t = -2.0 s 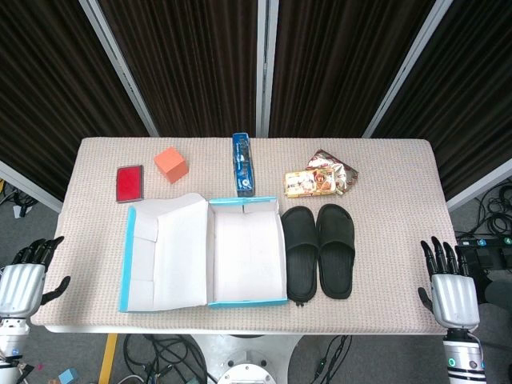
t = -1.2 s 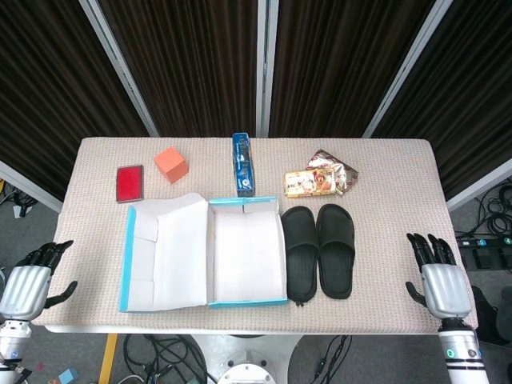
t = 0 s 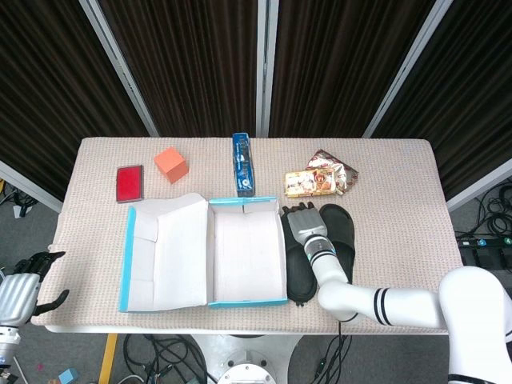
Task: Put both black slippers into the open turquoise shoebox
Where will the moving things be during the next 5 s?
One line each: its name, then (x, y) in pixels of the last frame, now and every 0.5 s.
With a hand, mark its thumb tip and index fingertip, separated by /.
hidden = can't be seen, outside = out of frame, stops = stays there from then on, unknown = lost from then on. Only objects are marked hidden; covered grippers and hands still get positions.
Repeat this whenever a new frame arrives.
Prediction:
black slipper: (300, 253) (300, 253) (300, 253) (301, 252) (303, 245) (306, 230) (282, 230) (246, 240) (226, 244) (216, 247) (217, 248)
left robot hand: (67, 291)/(65, 253) (66, 290)/(62, 252) (65, 291)/(61, 253) (65, 292)/(63, 257) (67, 293)/(65, 260) (70, 293)/(69, 259) (70, 291)/(69, 258) (63, 291)/(61, 257) (58, 288)/(55, 255) stops
right robot hand: (290, 227)/(284, 208) (290, 228)/(289, 206) (291, 229)/(291, 209) (292, 228)/(292, 209) (300, 225)/(298, 200) (314, 225)/(303, 183) (304, 227)/(292, 179) (269, 236)/(253, 192) (248, 238)/(231, 198) (236, 240)/(220, 201) (236, 242)/(221, 204)

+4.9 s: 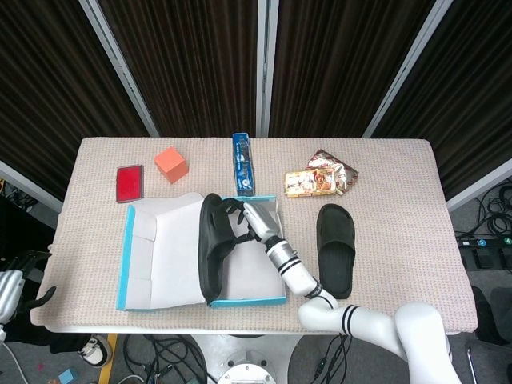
black slipper: (216, 247) (222, 249) (224, 252) (227, 251) (227, 253) stops
left robot hand: (54, 288)/(51, 254) (57, 289)/(54, 256) (57, 289)/(54, 256) (56, 289)/(53, 257) (56, 290)/(53, 257) (58, 289)/(55, 257) (63, 288)/(62, 255) (66, 290)/(66, 256) (67, 292)/(67, 258) (66, 294)/(66, 261) (65, 296)/(65, 263)
right robot hand: (235, 242)/(220, 203) (240, 242)/(224, 207) (241, 245)/(225, 211) (242, 244)/(226, 209) (246, 248)/(228, 209) (248, 252)/(228, 203) (273, 234)/(262, 174) (334, 226)/(322, 181) (337, 218)/(331, 183) (330, 225)/(329, 199) (322, 230)/(317, 208)
human hand: outside (2, 214)/(5, 212) (19, 248)/(32, 245) (8, 215)/(17, 213) (7, 198)/(16, 197) (15, 228)/(26, 227) (21, 253)/(32, 251) outside (11, 193)/(22, 193) (16, 246)/(25, 244) (10, 244)/(17, 246)

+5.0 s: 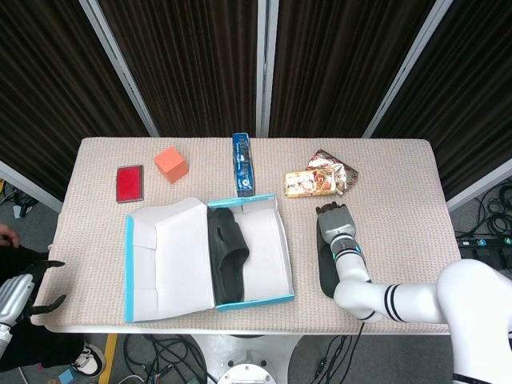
black slipper: (336, 250) (336, 250) (336, 250) (337, 251) (339, 251) (335, 249) (324, 238) (301, 233) (274, 242) (259, 246) (260, 247)
left robot hand: (65, 296)/(65, 263) (64, 298)/(64, 266) (65, 302)/(64, 271) (67, 304)/(67, 273) (67, 304)/(68, 274) (68, 304)/(69, 274) (71, 303)/(72, 273) (71, 301)/(72, 271) (67, 299)/(68, 268) (66, 294)/(66, 263) (65, 294)/(65, 263)
right robot hand: (322, 230)/(317, 208) (322, 230)/(318, 207) (322, 230)/(318, 207) (322, 229)/(318, 209) (322, 229)/(318, 210) (322, 228)/(318, 206) (323, 227)/(313, 193) (312, 227)/(298, 186) (289, 234)/(274, 194) (274, 236)/(258, 202) (274, 236)/(258, 204)
human hand: (10, 244)/(17, 246) (11, 208)/(18, 210) (14, 204)/(23, 203) (20, 259)/(32, 259) outside (11, 280)/(15, 286) (19, 269)/(28, 271) (20, 259)/(31, 258) (16, 225)/(25, 224) outside (14, 230)/(23, 231)

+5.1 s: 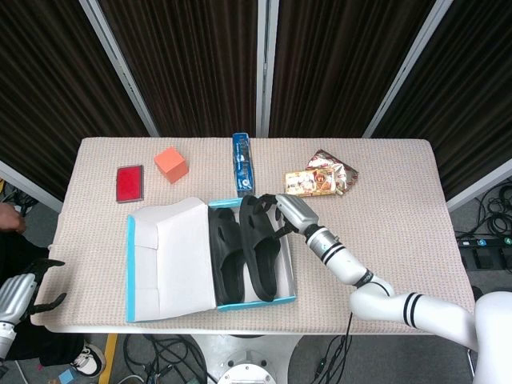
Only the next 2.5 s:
right robot hand: (274, 236)/(258, 204) (274, 237)/(258, 206) (275, 238)/(258, 209) (278, 241)/(259, 210) (277, 242)/(249, 201) (272, 250)/(243, 200)
human hand: (14, 230)/(23, 231) (7, 238)/(15, 240) (20, 208)/(27, 211) (19, 218)/(27, 219) (11, 244)/(18, 245) (21, 220)/(28, 221)

